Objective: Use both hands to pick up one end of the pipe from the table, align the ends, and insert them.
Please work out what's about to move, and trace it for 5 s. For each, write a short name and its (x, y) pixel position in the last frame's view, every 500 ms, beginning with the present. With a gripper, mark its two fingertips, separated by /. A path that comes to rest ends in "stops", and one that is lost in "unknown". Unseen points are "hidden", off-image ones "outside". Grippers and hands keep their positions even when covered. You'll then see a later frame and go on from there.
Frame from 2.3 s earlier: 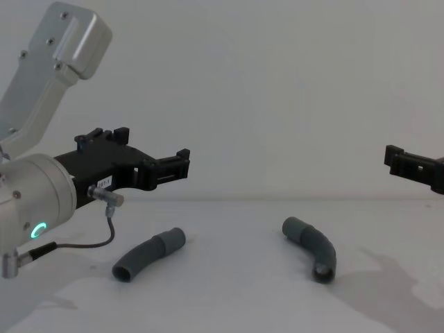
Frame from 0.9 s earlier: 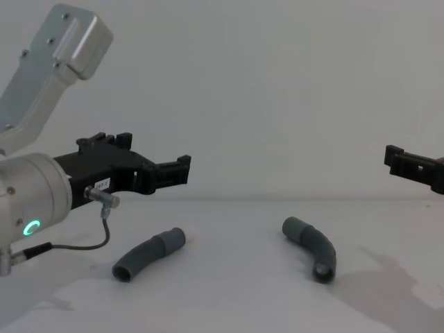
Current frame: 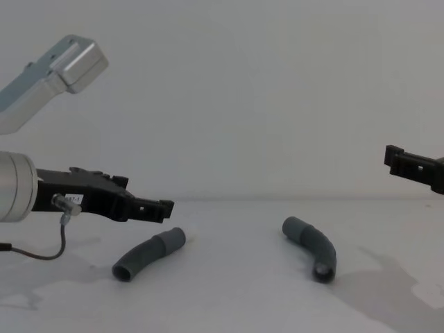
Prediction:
robot's left gripper: (127, 182)/(170, 207) (128, 196)/(170, 216) (126, 207)/(167, 226) (130, 217)/(172, 236) (134, 224)/(175, 244) (140, 228)/(181, 246) (147, 233)/(179, 247) (156, 237)/(170, 244) stops
robot's right gripper: (389, 153)/outside (389, 153)/outside (389, 153)/outside (389, 153)/outside (389, 153)/outside (389, 153)/outside (389, 153)/outside (389, 153)/outside (389, 154)/outside (367, 182)/(425, 165) (342, 209)/(395, 192)

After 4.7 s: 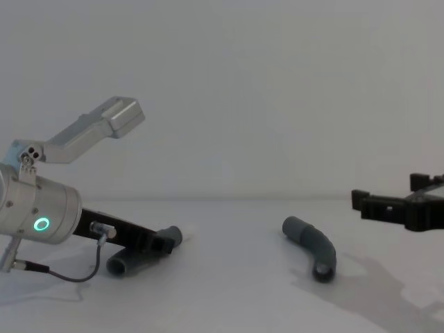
gray hose with white connector: (147, 250) (147, 250) (147, 250) (147, 250) (147, 250) (147, 250) (147, 250) (147, 250) (147, 250) (149, 246) (157, 230)
gray corrugated hose: (314, 246) (314, 246) (314, 246) (314, 246) (314, 246) (314, 246) (314, 246) (312, 246) (305, 246) (303, 242) (305, 223)
robot's left gripper: (156, 238)/(170, 244) (156, 238)/(170, 244) (156, 238)/(170, 244) (156, 238)/(170, 244) (156, 238)/(170, 244) (156, 238)/(170, 244) (156, 238)/(170, 244) (156, 238)/(170, 244) (156, 238)/(170, 244) (156, 238)/(170, 244) (165, 224)/(179, 231)
robot's right gripper: (355, 199)/(411, 180) (333, 205)/(385, 191) (305, 207)/(355, 195) (292, 227)/(339, 210) (283, 237)/(329, 221) (278, 242)/(324, 228) (278, 247)/(323, 234) (282, 248)/(319, 237) (294, 245)/(310, 241) (295, 245)/(308, 241) (295, 227)/(308, 223)

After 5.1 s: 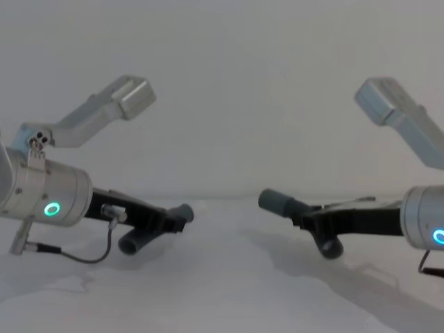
gray hose with white connector: (159, 226) (162, 190) (163, 178) (161, 177) (158, 183) (156, 192) (159, 198) (164, 202) (167, 205) (168, 206) (169, 203)
gray corrugated hose: (305, 219) (307, 182) (314, 179) (325, 191) (331, 202) (332, 210) (330, 215) (326, 217) (324, 217) (324, 215) (322, 212)
robot's left gripper: (167, 215)/(182, 222) (171, 178)/(185, 186) (176, 163)/(187, 173) (178, 164)/(185, 176) (177, 169)/(178, 185) (175, 180)/(173, 198) (178, 187)/(174, 206) (186, 190)/(182, 209) (189, 193)/(186, 212) (189, 195)/(186, 214) (189, 191)/(186, 209)
robot's right gripper: (295, 219)/(308, 214) (295, 180)/(306, 175) (301, 175)/(309, 167) (314, 193)/(317, 181) (324, 207)/(324, 193) (323, 215)/(324, 200) (320, 216)/(320, 202) (315, 220)/(316, 205) (309, 220)/(311, 205) (305, 211)/(307, 198) (302, 209)/(304, 195)

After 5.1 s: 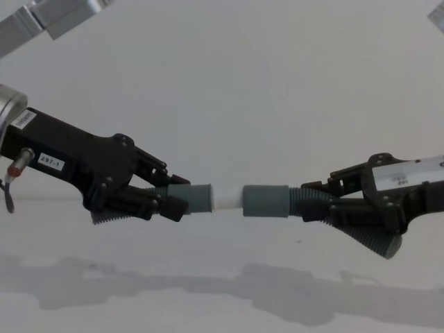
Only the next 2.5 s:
gray hose with white connector: (169, 202) (167, 198) (164, 194) (163, 191) stops
gray corrugated hose: (322, 212) (318, 207) (314, 203) (310, 199) (308, 198) (305, 196)
robot's left gripper: (189, 190)/(186, 207) (188, 186)/(186, 203) (185, 183)/(183, 200) (181, 178)/(180, 194) (183, 176)/(181, 192) (186, 178)/(185, 195)
robot's right gripper: (301, 209)/(303, 196) (297, 207)/(299, 194) (292, 200)/(294, 188) (287, 195)/(290, 183) (284, 194)/(287, 183) (281, 190)/(284, 179)

